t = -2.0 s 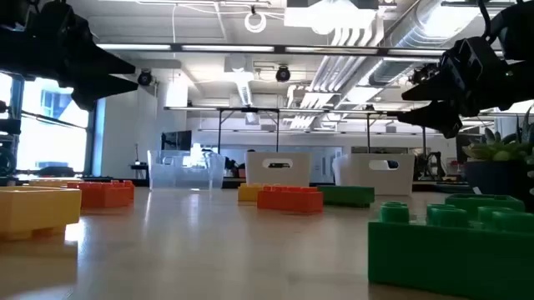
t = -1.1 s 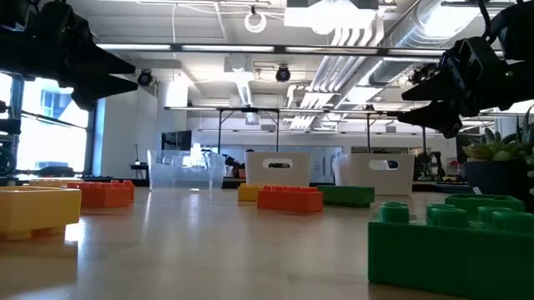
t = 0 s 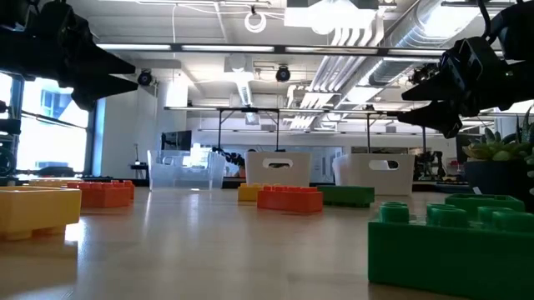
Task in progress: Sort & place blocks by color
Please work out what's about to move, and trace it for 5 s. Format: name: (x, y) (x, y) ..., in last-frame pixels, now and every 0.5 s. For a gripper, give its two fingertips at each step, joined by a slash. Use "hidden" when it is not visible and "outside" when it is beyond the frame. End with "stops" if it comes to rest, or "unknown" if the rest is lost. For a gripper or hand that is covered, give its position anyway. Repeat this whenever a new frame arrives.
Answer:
robot's left gripper: (138, 86)/(136, 72) (138, 86)/(136, 72) (138, 86)/(136, 72) (138, 86)/(136, 72) (139, 85)/(137, 71) (139, 84)/(137, 72) (142, 59)/(139, 44) (151, 38)/(141, 28) (148, 52)/(124, 44) (135, 98)/(96, 92) (123, 141)/(79, 139)

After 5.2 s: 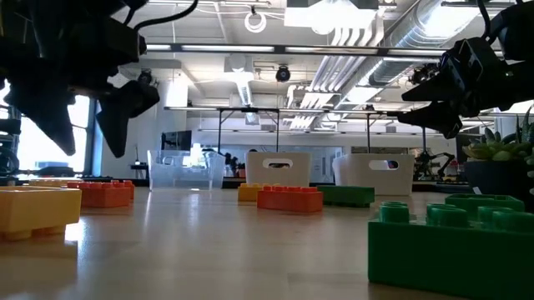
red toy brick: (98, 195) (98, 195) (98, 195) (134, 173) (188, 140) (202, 127) (196, 136) (194, 153) (193, 170) (191, 183) (191, 183)
robot's left gripper: (118, 158)/(73, 157) (113, 190)/(71, 196) (99, 206)/(69, 211) (111, 196)/(94, 198) (192, 141)/(189, 142) (194, 133)/(198, 134) (190, 142)/(196, 141) (187, 164)/(195, 164) (186, 167)/(196, 166) (184, 145)/(194, 144) (189, 126)/(199, 122)
robot's right gripper: (402, 100)/(398, 119) (402, 101)/(398, 120) (402, 101)/(398, 120) (402, 101)/(398, 120) (402, 102)/(399, 121) (403, 104)/(398, 120) (402, 102)/(399, 121) (397, 97)/(401, 127) (395, 97)/(400, 127) (393, 69)/(394, 101) (392, 30)/(389, 63)

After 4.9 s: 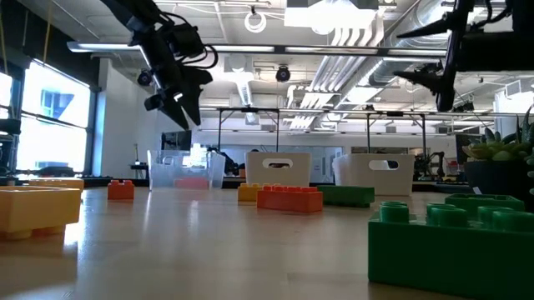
green toy brick: (345, 196) (345, 196) (345, 196) (345, 196) (345, 196) (345, 196) (345, 196) (345, 196) (345, 196) (340, 169) (335, 135)
robot's left gripper: (189, 129)/(199, 125) (188, 122)/(198, 117) (176, 124)/(185, 118) (169, 121)/(179, 114) (167, 118)/(178, 110) (167, 117)/(179, 110) (169, 117)/(181, 110) (169, 117)/(182, 110) (171, 118)/(183, 114) (201, 110)/(211, 105) (218, 103)/(226, 98)
robot's right gripper: (394, 38)/(391, 71) (370, 26)/(370, 60) (346, 39)/(351, 75) (359, 90)/(371, 118) (370, 148)/(383, 166) (336, 122)/(350, 137) (335, 142)/(349, 149) (345, 190)/(357, 190) (345, 201)/(356, 199) (342, 196)/(349, 196) (317, 137)/(325, 138)

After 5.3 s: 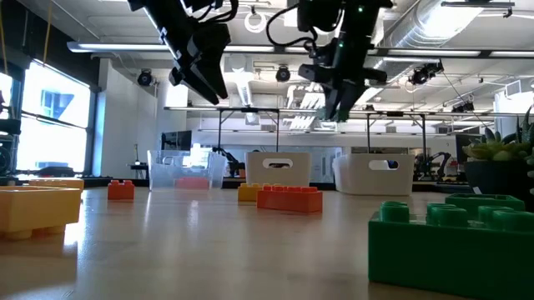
green toy brick: (332, 114) (359, 130) (367, 154) (368, 165) hidden hidden hidden hidden hidden hidden hidden
robot's left gripper: (218, 103)/(226, 98) (234, 93)/(241, 86) (236, 92)/(242, 84) (235, 93)/(244, 82) (236, 90)/(245, 78) (238, 88)/(245, 76) (248, 97)/(251, 89) (258, 142)/(258, 141) (258, 180)/(257, 184) (261, 196)/(260, 202) (261, 201)/(261, 203)
robot's right gripper: (331, 118)/(338, 117) (358, 132)/(364, 130) (364, 155)/(370, 154) (366, 168)/(372, 167) (366, 168)/(373, 166) (366, 168)/(376, 166) (361, 151)/(374, 151) (349, 131)/(364, 133) stops

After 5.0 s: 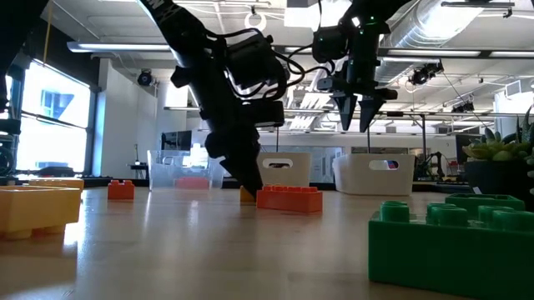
yellow toy brick: (259, 193) (261, 171) (262, 149) (263, 127) hidden hidden hidden hidden hidden hidden hidden
red toy brick: (290, 199) (290, 199) (290, 199) (290, 199) (290, 199) (290, 199) (290, 199) (290, 199) (289, 199) (289, 199) (272, 177)
robot's left gripper: (261, 201)/(261, 203) (265, 154)/(269, 153) (265, 120)/(272, 117) (263, 134)/(271, 131) (260, 153)/(268, 151) (263, 152)/(272, 149) (242, 123)/(251, 116) (197, 101)/(208, 92) (181, 103)/(191, 94) stops
robot's right gripper: (346, 131)/(361, 132) (345, 128)/(358, 130) (334, 124)/(347, 128) (322, 118)/(337, 124) (309, 104)/(327, 114) (295, 75)/(310, 92) (280, 84)/(298, 102) (278, 118)/(295, 134) (290, 172)/(306, 180) (297, 212)/(311, 210) (295, 202)/(304, 204)

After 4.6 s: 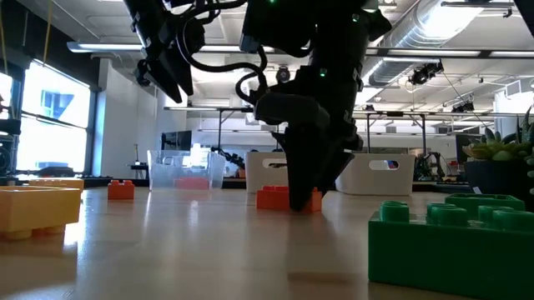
red toy brick: (289, 199) (267, 171) (237, 122) (225, 96) (221, 83) (220, 77) (224, 79) (219, 88) (187, 120) (183, 163) (181, 165)
robot's left gripper: (181, 103)/(190, 96) (183, 103)/(192, 93) (202, 90)/(214, 72) (209, 85)/(221, 67) (210, 88)/(222, 71) (211, 87)/(224, 70) (219, 88)/(227, 77) (220, 91)/(223, 87) (189, 121)/(192, 120) (183, 156)/(190, 156) (182, 152)/(188, 152)
robot's right gripper: (299, 212)/(311, 210) (286, 190)/(295, 192) (236, 129)/(243, 132) (228, 104)/(235, 106) (222, 92)/(229, 94) (222, 86)/(230, 88) (223, 86)/(230, 89) (223, 89)/(239, 93) (234, 99)/(252, 103) (272, 120)/(292, 124) (284, 113)/(302, 124)

